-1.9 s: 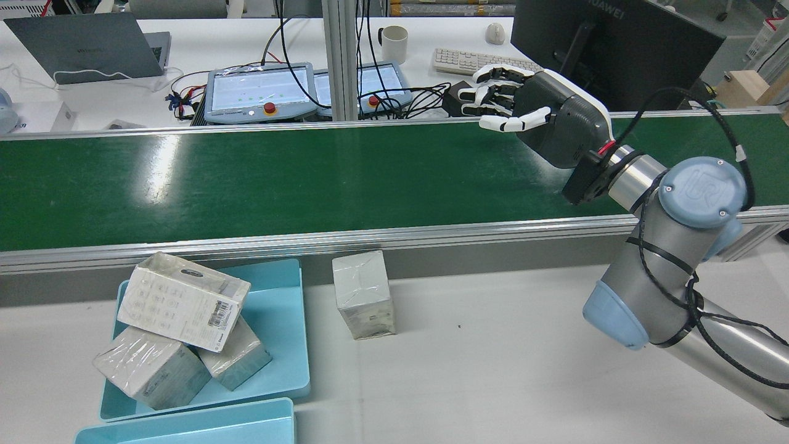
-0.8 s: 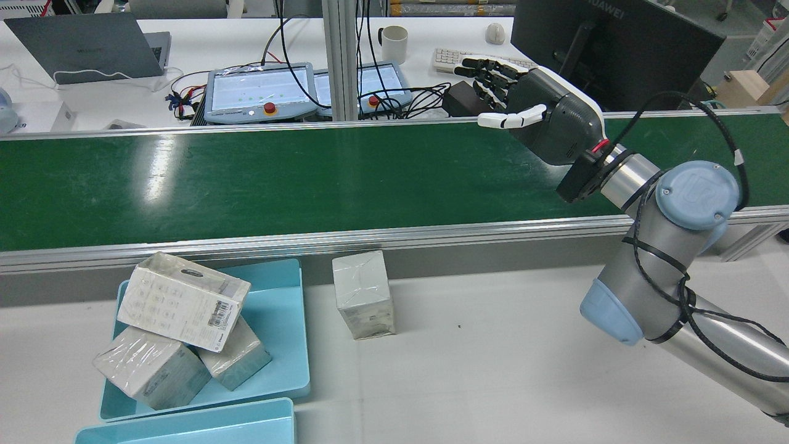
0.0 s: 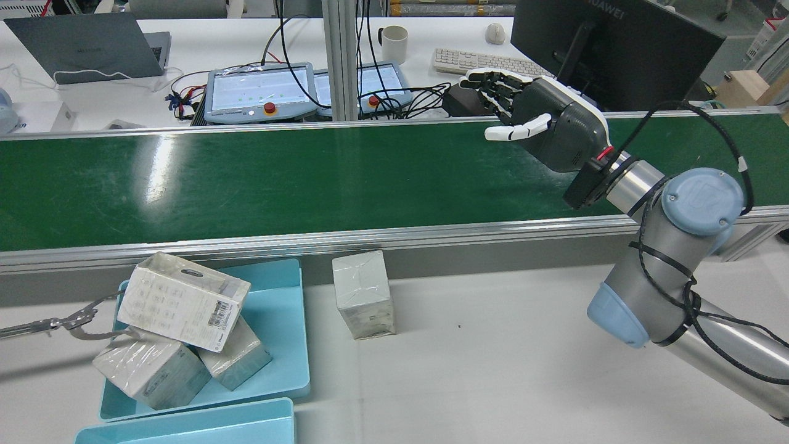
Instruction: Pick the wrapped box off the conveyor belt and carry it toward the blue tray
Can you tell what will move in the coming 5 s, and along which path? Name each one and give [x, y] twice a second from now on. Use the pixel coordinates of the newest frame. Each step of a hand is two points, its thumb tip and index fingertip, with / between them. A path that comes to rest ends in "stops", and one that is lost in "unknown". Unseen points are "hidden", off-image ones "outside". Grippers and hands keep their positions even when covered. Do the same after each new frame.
tall wrapped white box: hidden hidden [3, 200] [8, 191] [14, 186] [20, 180] [31, 177] [48, 176] [67, 174] [88, 173] [110, 172]
wrapped white box with barcode: [184, 302] [268, 296] [358, 362] [367, 420] stops
wrapped off-white box: [364, 295] [377, 292] [420, 291] [454, 294] [454, 294] [454, 294] [454, 294] [454, 294] [478, 305] [509, 320] [514, 330]
metal reacher tool with green handle: [59, 323] [80, 323] [72, 325] [73, 354] [71, 362] [69, 369] [148, 372] [219, 330] [232, 303] [233, 302] [260, 303]
black and white robot hand: [486, 134]/[461, 83] [496, 134]/[472, 77] [500, 131]/[476, 73] [491, 135]/[459, 82] [494, 134]/[463, 82] [498, 133]/[467, 82] [486, 134]/[457, 83] [458, 131]/[432, 83] [440, 132]/[418, 87] [432, 129]/[413, 86] [411, 127]/[388, 83]

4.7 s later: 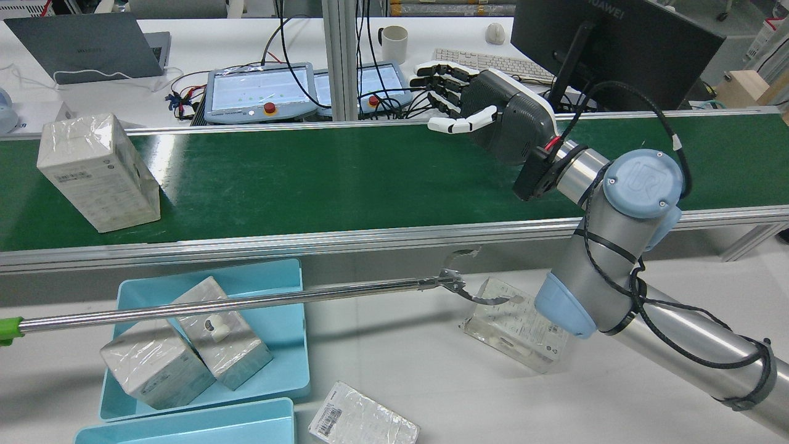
tall wrapped white box: [99, 173] [121, 171] [143, 170] [165, 169] [186, 169] [207, 168] [228, 166] [248, 166] [268, 165] [288, 164] [300, 162]
wrapped off-white box: [518, 324] [512, 334] [515, 335] [451, 358] [271, 396] [10, 412] [44, 435] hidden hidden [233, 442] [233, 442]
metal reacher tool with green handle: [240, 303] [277, 303] [271, 328] [224, 378] [154, 419] hidden hidden hidden [191, 430] [341, 428] hidden
light blue plastic tray: [186, 429] [186, 429] [186, 429] [186, 429] [186, 429] [186, 429] [186, 429] [189, 429] [191, 429] [206, 429] [207, 429]
black and white robot hand: [429, 125]/[411, 81] [395, 129]/[369, 84] [360, 140]/[337, 89] [359, 150]/[340, 98] [359, 151]/[340, 101] [344, 145]/[327, 95] [331, 158]/[315, 109] [326, 163]/[312, 114] [322, 169]/[308, 118] [319, 170]/[305, 115] [290, 170]/[278, 114]
human hand: outside [68, 277]/[74, 301] [52, 313]/[48, 335] outside outside outside outside outside outside outside outside

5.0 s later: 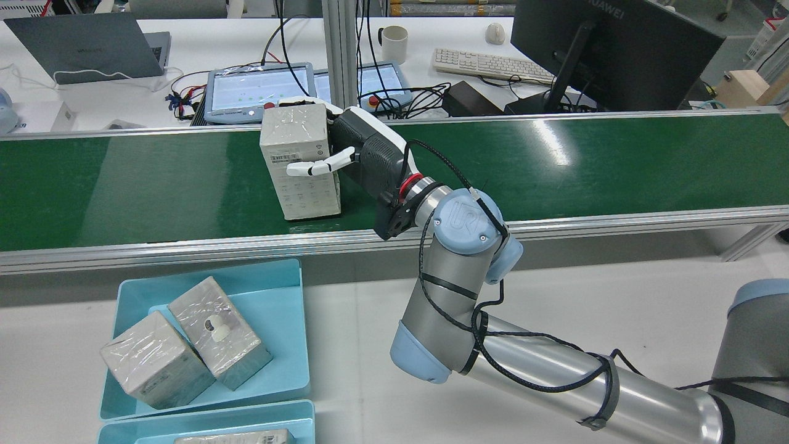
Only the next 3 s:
tall wrapped white box: [301, 162] [296, 163] [256, 196] [226, 266] [207, 304] [204, 329] [269, 382]
black and white robot hand: [287, 170]/[276, 113] [293, 182]/[281, 114] [257, 221]/[247, 134] [226, 293]/[216, 202] [207, 333]/[192, 238] [176, 329]/[157, 221] [180, 302]/[162, 200]

